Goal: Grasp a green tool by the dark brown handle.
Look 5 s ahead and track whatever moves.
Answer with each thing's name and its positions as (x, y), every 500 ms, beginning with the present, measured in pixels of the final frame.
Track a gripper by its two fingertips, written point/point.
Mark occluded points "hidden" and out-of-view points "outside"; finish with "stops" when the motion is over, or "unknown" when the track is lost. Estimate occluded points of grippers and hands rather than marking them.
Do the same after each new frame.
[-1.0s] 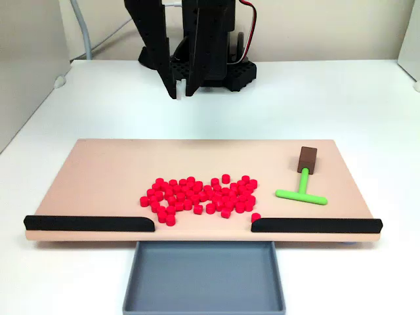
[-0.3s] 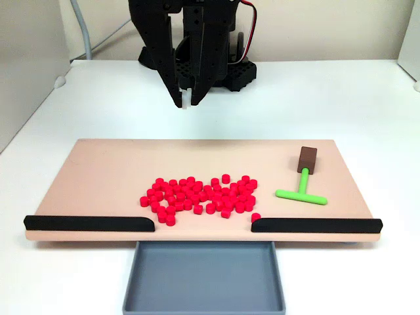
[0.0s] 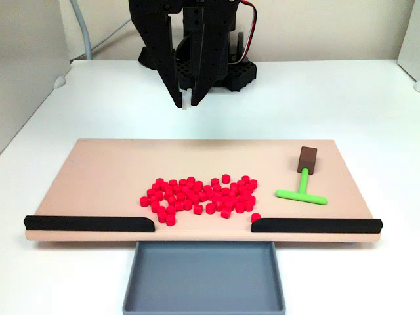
gripper: (186, 109)/(186, 109) (186, 109)/(186, 109) (201, 111)/(201, 111) (276, 127)/(276, 127) (309, 128)/(309, 128) (301, 133)/(311, 134) (293, 142)/(316, 146) (288, 153)/(316, 158) (289, 153)/(314, 157) (290, 158)/(313, 162) (291, 159)/(307, 161)

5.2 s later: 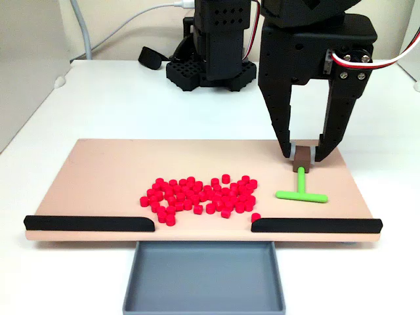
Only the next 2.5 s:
green tool with brown handle: (302, 175) (263, 152) (224, 131) (199, 125) (211, 121) (212, 121)
gripper: (292, 159)/(307, 161) (295, 150)/(306, 150) (198, 123)/(210, 123) (194, 116)/(205, 116) (201, 111)/(213, 111) (201, 111)/(212, 111)

